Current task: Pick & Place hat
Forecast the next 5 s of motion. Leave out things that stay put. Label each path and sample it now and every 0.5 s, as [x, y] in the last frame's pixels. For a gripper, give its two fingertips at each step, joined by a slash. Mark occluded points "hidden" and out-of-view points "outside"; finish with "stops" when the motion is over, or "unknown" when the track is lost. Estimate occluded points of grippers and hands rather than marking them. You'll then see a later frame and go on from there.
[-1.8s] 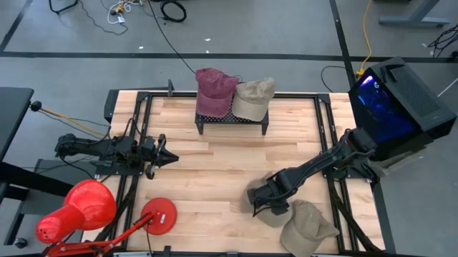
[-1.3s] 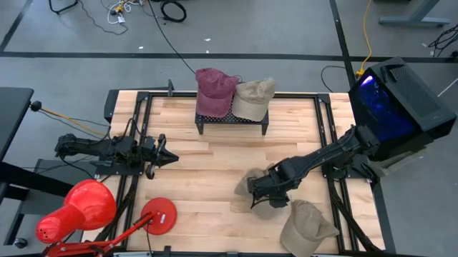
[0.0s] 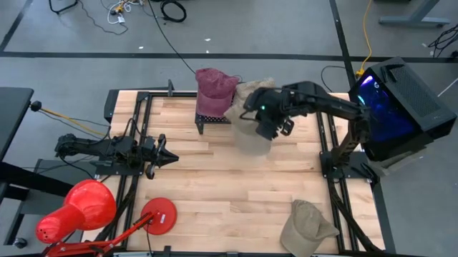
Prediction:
tan baseball cap: [250, 127] [248, 103] [249, 97] [252, 96] stops
robot's right gripper: [257, 121]/[257, 121] [256, 96]/[256, 96] [257, 88]/[257, 88] [258, 87]/[258, 87] [257, 86]/[257, 86] [255, 87]/[255, 87] [254, 87]/[254, 87] [252, 84]/[250, 79] [254, 86]/[251, 76] [255, 98]/[253, 87] [254, 137]/[251, 125]

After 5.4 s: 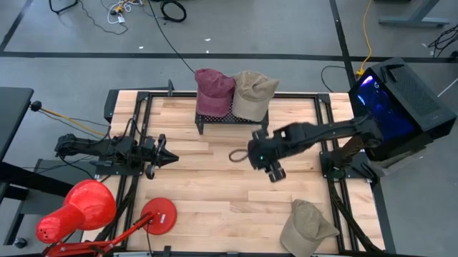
tan baseball cap: [307, 228] [307, 228] [307, 228] [307, 228] [307, 228] [307, 228] [307, 228] [307, 228] [307, 227] [307, 222] [306, 218]
robot's right gripper: [260, 164]/[256, 153] [280, 186]/[275, 175] [305, 202]/[298, 192] [315, 220]/[306, 210] [318, 233]/[309, 224] [316, 234]/[306, 225] [317, 235]/[308, 226] [316, 234]/[307, 225] [315, 232]/[310, 228] [316, 231]/[315, 230] [314, 219]/[313, 219]

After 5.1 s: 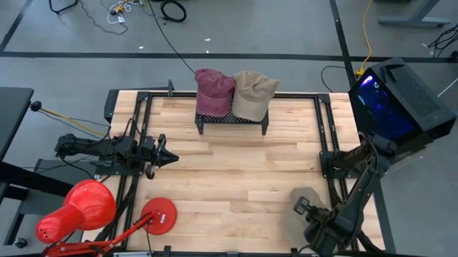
tan baseball cap: [306, 217] [297, 198] [287, 184] [275, 173] [270, 169] stops
robot's right gripper: [311, 217]/[311, 217] [300, 198]/[300, 198] [294, 180]/[294, 180] [279, 172]/[279, 172] [271, 168]/[271, 168] [269, 167]/[268, 167] [270, 171]/[267, 170] [269, 167]/[263, 162] [263, 165]/[262, 155] [264, 173]/[265, 165] [269, 177]/[271, 169]

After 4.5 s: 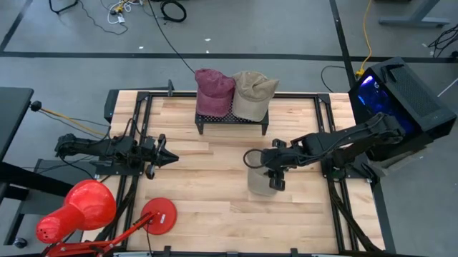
robot's right gripper: [264, 173]/[265, 165] [269, 177]/[271, 169] [274, 167]/[277, 161] [273, 166]/[276, 159] [267, 167]/[270, 160] [264, 167]/[266, 160] [264, 167]/[264, 160] [262, 167]/[263, 160] [260, 165]/[264, 158] [266, 163]/[271, 159] [267, 159]/[274, 155]

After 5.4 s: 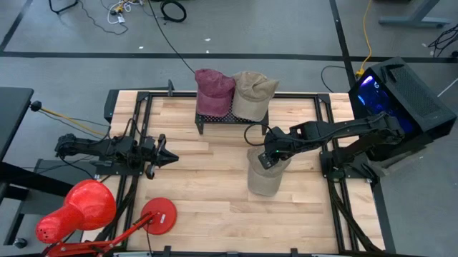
robot's right gripper: [266, 159]/[272, 155] [265, 159]/[271, 155] [266, 160]/[272, 156] [266, 169]/[272, 166] [266, 165]/[273, 163] [266, 165]/[273, 164] [266, 164]/[273, 163] [265, 165]/[272, 164] stops

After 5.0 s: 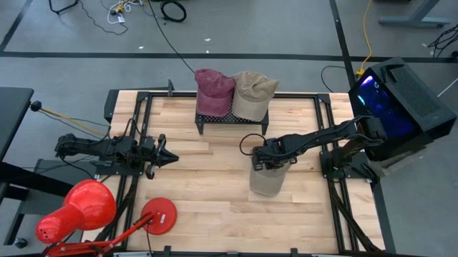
tan baseball cap: [268, 170] [268, 168] [263, 162] [260, 154] [258, 145] [258, 128] [261, 106] [253, 97] [252, 93] stops
robot's right gripper: [268, 166]/[269, 166] [269, 165]/[269, 165] [263, 160]/[264, 160] [261, 152]/[261, 152] [263, 142]/[263, 142] [263, 125]/[264, 125] [267, 103]/[267, 103] [260, 94]/[261, 94] [256, 88]/[256, 88] [254, 85]/[254, 85] [252, 89]/[252, 89]

